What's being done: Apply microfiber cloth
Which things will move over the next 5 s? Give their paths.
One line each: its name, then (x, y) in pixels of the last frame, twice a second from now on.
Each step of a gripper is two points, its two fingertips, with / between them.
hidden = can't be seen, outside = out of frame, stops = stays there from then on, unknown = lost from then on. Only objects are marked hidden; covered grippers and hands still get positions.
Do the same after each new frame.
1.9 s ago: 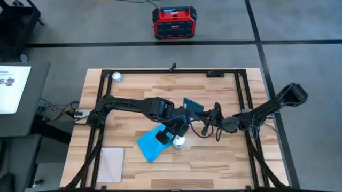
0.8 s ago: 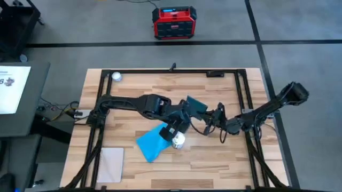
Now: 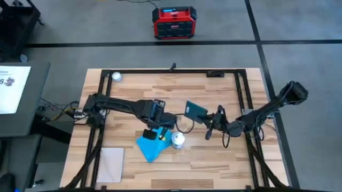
blue microfiber cloth: (155, 142) (155, 142) (155, 142) (161, 141) (165, 136) (165, 125) (165, 115) (172, 117) (172, 118) (173, 119) (174, 121)
tablet with teal back: (196, 112) (196, 113) (196, 111) (196, 112) (196, 112) (193, 109) (190, 106) (185, 99) (177, 107) stops
left gripper: (167, 127)/(160, 139) (150, 125)/(145, 136) (153, 137)/(148, 146) (158, 138)/(155, 144) (160, 135)/(159, 138) (159, 124)/(159, 127) (157, 113)/(158, 115) (163, 113)/(164, 116) (165, 108)/(165, 110) (166, 109)/(166, 112) (168, 111)/(168, 114)
right gripper: (198, 115)/(198, 117) (198, 116)/(198, 118) (198, 114)/(198, 116) (199, 115)/(198, 117) (198, 114)/(197, 116) (195, 111)/(194, 113) (192, 108)/(191, 110) (188, 104)/(186, 106) (181, 110)/(180, 113) stops

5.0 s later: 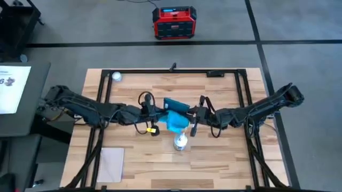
blue microfiber cloth: (174, 121) (175, 108) (174, 113) (173, 116) (173, 118) (172, 121) (175, 115) (175, 111) (164, 114) (154, 117) (143, 121)
tablet with teal back: (176, 108) (178, 101) (176, 104) (176, 105) (176, 106) (176, 107) (178, 104) (176, 103) (182, 104) (188, 105) (193, 106)
left gripper: (168, 111)/(168, 114) (166, 97)/(166, 100) (166, 103)/(166, 106) (166, 105)/(166, 108) (166, 107)/(166, 110) (166, 109)/(166, 112) (168, 103)/(168, 107) (167, 99)/(167, 102) (157, 103)/(157, 106) (146, 108)/(146, 111) (136, 112)/(135, 115)
right gripper: (180, 111)/(178, 113) (181, 106)/(180, 108) (180, 108)/(178, 110) (180, 109)/(178, 111) (180, 110)/(178, 112) (180, 110)/(178, 113) (181, 108)/(180, 110) (180, 107)/(178, 109) (186, 107)/(185, 110) (192, 108)/(191, 110) (198, 108)/(197, 110)

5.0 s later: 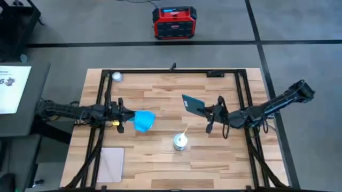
tablet with teal back: (193, 106) (200, 103) (206, 100) (206, 101) (200, 105) (192, 109) (191, 109) (189, 113) (190, 114) stops
right gripper: (198, 108)/(197, 110) (204, 106)/(202, 108) (210, 105)/(208, 107) (209, 106)/(207, 107) (203, 108)/(201, 110) (196, 111)/(194, 114) (196, 111)/(194, 114) (192, 113)/(192, 116) (194, 114)/(193, 119) (198, 113)/(197, 117) (205, 113)/(205, 115)

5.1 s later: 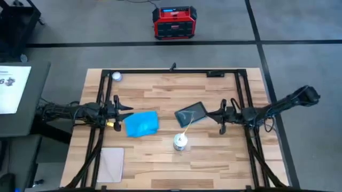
left gripper: (134, 109)/(134, 113) (134, 109)/(134, 113) (134, 110)/(134, 115) (135, 112)/(134, 117) (134, 115)/(134, 119) (134, 119)/(133, 124) (132, 123)/(130, 128) (130, 127)/(128, 132) (129, 130)/(126, 134) (129, 129)/(127, 133) (131, 126)/(128, 131)
right gripper: (206, 113)/(206, 115) (210, 108)/(210, 109) (215, 107)/(215, 108) (217, 108)/(217, 109) (215, 107)/(215, 108) (214, 112)/(214, 114) (218, 119)/(218, 120) (218, 123)/(218, 124) (215, 114)/(216, 115) (214, 106)/(214, 108) (214, 106)/(214, 107)

